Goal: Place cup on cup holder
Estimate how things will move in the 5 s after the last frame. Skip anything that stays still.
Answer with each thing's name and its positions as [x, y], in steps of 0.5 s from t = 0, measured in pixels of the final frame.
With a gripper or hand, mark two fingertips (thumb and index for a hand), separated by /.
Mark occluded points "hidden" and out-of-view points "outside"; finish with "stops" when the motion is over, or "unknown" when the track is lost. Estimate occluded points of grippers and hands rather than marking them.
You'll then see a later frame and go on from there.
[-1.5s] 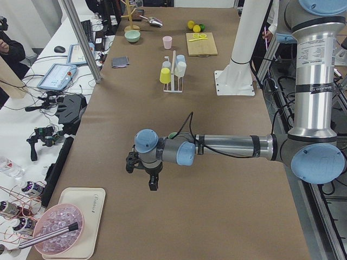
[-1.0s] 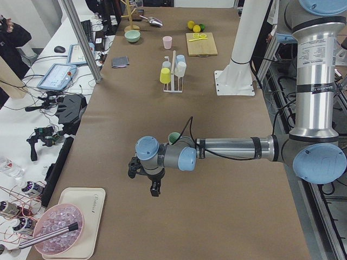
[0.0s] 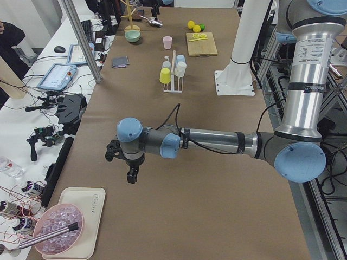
robot's left gripper: [135, 180]/[140, 163] [104, 166]/[110, 148] [95, 159]/[98, 142] [116, 157]/[118, 143] [131, 149]/[132, 136] [142, 140]/[142, 128] [150, 139]/[150, 127] [161, 144]/[162, 133] [169, 146]/[170, 134] [173, 146]/[174, 135] [176, 149]/[177, 137]
robot's right gripper: [155, 19]/[157, 13] [153, 32]/[155, 25] [154, 38]/[155, 31] [156, 40]/[156, 34] [159, 42]/[158, 36] [161, 44]/[161, 38] [162, 45]/[163, 39] [163, 46]/[164, 40] [165, 47]/[165, 41] [165, 46]/[166, 42] [162, 43]/[162, 39]

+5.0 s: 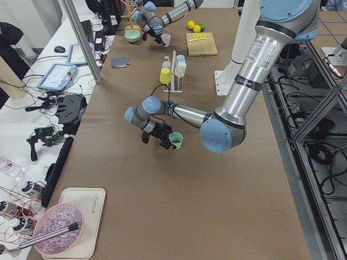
green cup: [176, 141] [174, 141] [172, 141] [170, 141] [152, 135] [133, 129] [114, 118] [96, 100] [92, 82] [100, 64] [122, 59]
pink cup: [165, 40] [162, 35] [159, 31] [155, 26] [156, 25] [157, 24] [159, 27] [162, 34] [164, 40] [164, 43] [165, 45]
hand on the left: outside outside outside [2, 23]/[0, 26] [2, 24]/[0, 27] [2, 25]/[0, 28] [2, 27]/[0, 30] [2, 29]/[0, 32] stops
robot's left gripper: [176, 149]/[177, 137] [180, 152]/[180, 143] [181, 151]/[181, 142] [172, 150]/[171, 141] [153, 150]/[152, 140] [131, 145]/[130, 134] [107, 128]/[107, 117] [88, 108]/[89, 96] [82, 91]/[85, 78] [92, 71]/[97, 59] [113, 58]/[119, 48]
robot's right gripper: [162, 43]/[162, 39] [155, 40]/[153, 38] [151, 34]/[149, 35] [154, 26]/[150, 31] [157, 18]/[151, 23] [158, 14]/[150, 18] [162, 24]/[154, 26] [166, 32]/[158, 33] [168, 37]/[160, 39] [167, 40]/[160, 41] [169, 44]/[161, 46]

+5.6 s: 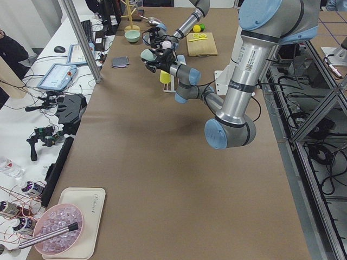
green cup: [148, 56] [163, 55] [170, 56] [176, 57] [176, 59] [177, 64] [179, 71] [182, 77] hidden hidden hidden
pink cup: [167, 46] hidden hidden [166, 61] [166, 61] [166, 61] [166, 61] [166, 61] hidden hidden hidden
hand on the left: [2, 31]/[0, 34] [2, 30]/[0, 33] [2, 28]/[0, 31] [2, 26]/[0, 29] [2, 24]/[0, 27] [2, 23]/[0, 26] [3, 22]/[0, 26] [4, 22]/[0, 25] [5, 21]/[0, 24] [6, 20]/[0, 23] [8, 20]/[2, 22]
robot's left gripper: [141, 58]/[147, 50] [157, 58]/[162, 50] [168, 58]/[173, 50] [170, 60]/[175, 53] [169, 63]/[175, 56] [169, 64]/[174, 57] [169, 65]/[174, 58] [169, 66]/[175, 58] [167, 66]/[174, 57] [148, 60]/[155, 51] [115, 76]/[122, 67]
robot's right gripper: [170, 46]/[161, 48] [169, 45]/[158, 48] [163, 36]/[151, 40] [151, 25]/[141, 34] [142, 24]/[140, 36] [149, 33]/[151, 41] [161, 36]/[162, 40] [166, 31]/[166, 31] [171, 26]/[166, 24] [170, 20]/[166, 17] [167, 13]/[167, 8]

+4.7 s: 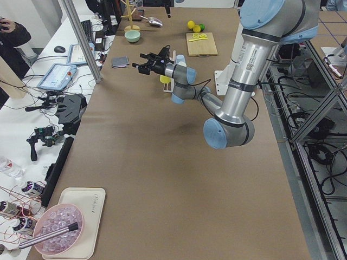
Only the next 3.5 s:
hand on the left: [6, 20]/[1, 22] [10, 19]/[4, 21] [13, 18]/[7, 20] [19, 36]/[14, 40] [25, 69]/[25, 75] stops
robot's left gripper: [133, 63]/[140, 55] [105, 88]/[112, 79] [97, 111]/[106, 101] [113, 138]/[120, 126] [124, 162]/[131, 149] [130, 179]/[137, 164] [136, 187]/[141, 170] [138, 193]/[141, 174]
robot's right gripper: [168, 17]/[166, 12] [167, 11]/[168, 6] [166, 8]/[168, 3] [166, 7]/[168, 2] [167, 6]/[170, 1] stops

